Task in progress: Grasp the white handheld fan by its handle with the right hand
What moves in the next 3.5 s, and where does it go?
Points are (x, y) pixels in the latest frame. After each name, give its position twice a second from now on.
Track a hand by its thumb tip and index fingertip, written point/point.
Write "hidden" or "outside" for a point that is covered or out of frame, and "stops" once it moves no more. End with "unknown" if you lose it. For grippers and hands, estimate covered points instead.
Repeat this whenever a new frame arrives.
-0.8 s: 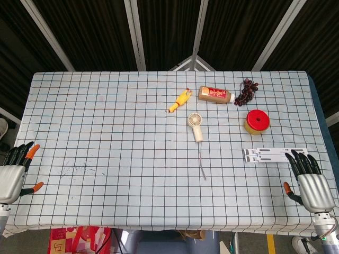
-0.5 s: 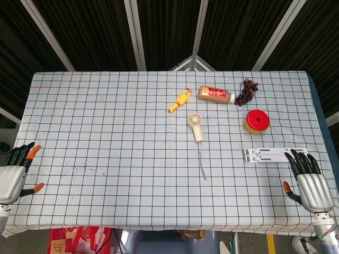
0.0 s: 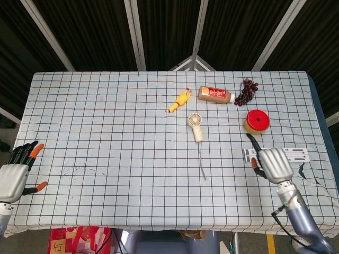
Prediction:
right robot hand: (253, 158)/(247, 134) (220, 150)/(215, 129) (204, 145)/(198, 126) (201, 145)/(196, 125) (200, 146)/(196, 126) (201, 146)/(196, 127) (201, 147)/(196, 127) (202, 142)/(197, 122)

